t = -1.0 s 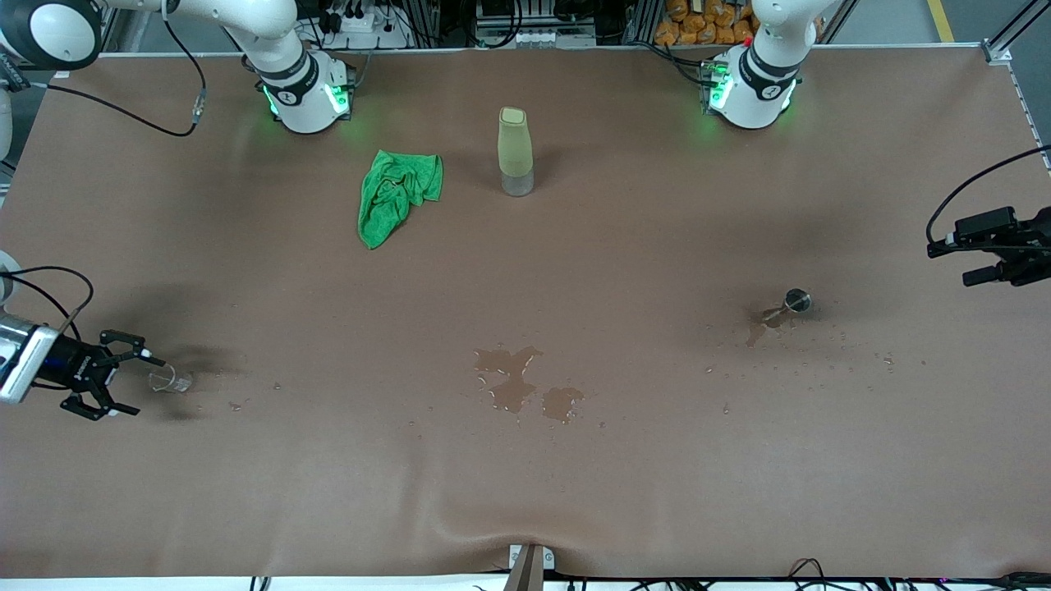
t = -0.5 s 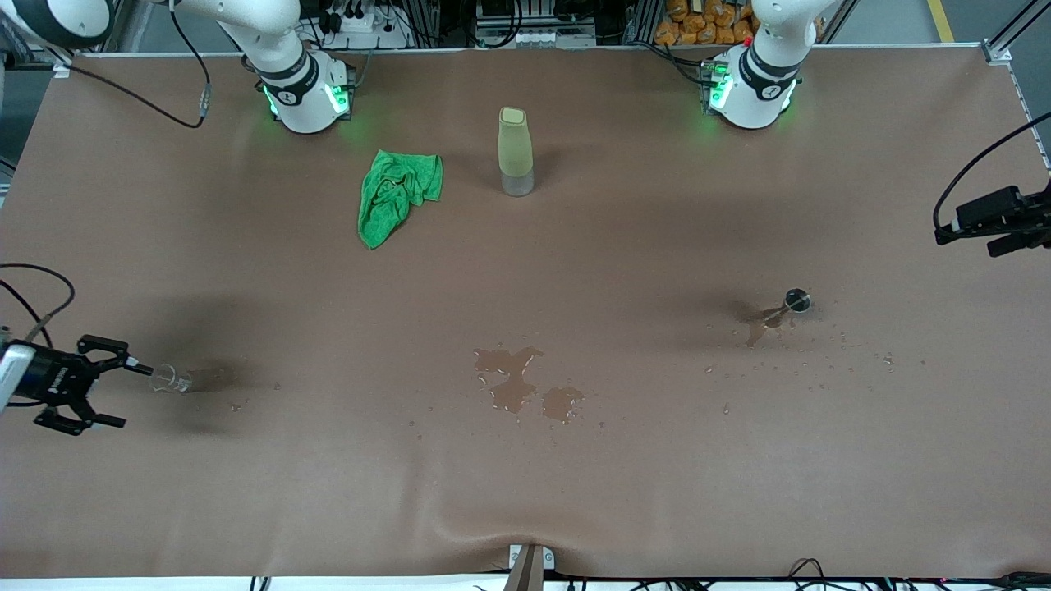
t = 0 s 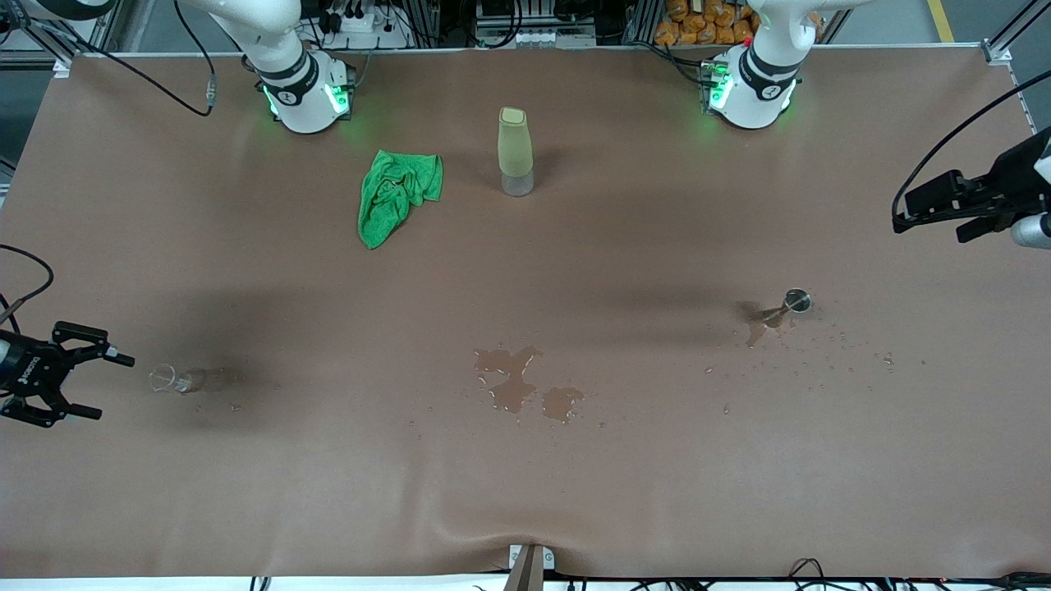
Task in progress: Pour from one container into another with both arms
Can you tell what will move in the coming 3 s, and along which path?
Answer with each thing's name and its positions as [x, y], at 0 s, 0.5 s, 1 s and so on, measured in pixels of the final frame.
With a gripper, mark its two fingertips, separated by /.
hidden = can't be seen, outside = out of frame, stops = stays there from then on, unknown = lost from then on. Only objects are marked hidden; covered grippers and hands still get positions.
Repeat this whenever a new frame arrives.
robot's left gripper: [897, 228]/[956, 236] [889, 227]/[954, 233] [865, 223]/[936, 231] [888, 224]/[958, 230] stops
robot's right gripper: [102, 414]/[133, 366] [97, 402]/[129, 356] [90, 383]/[127, 338] [71, 322]/[122, 284] [56, 230]/[116, 213] [47, 198]/[111, 194] [23, 195]/[91, 192]

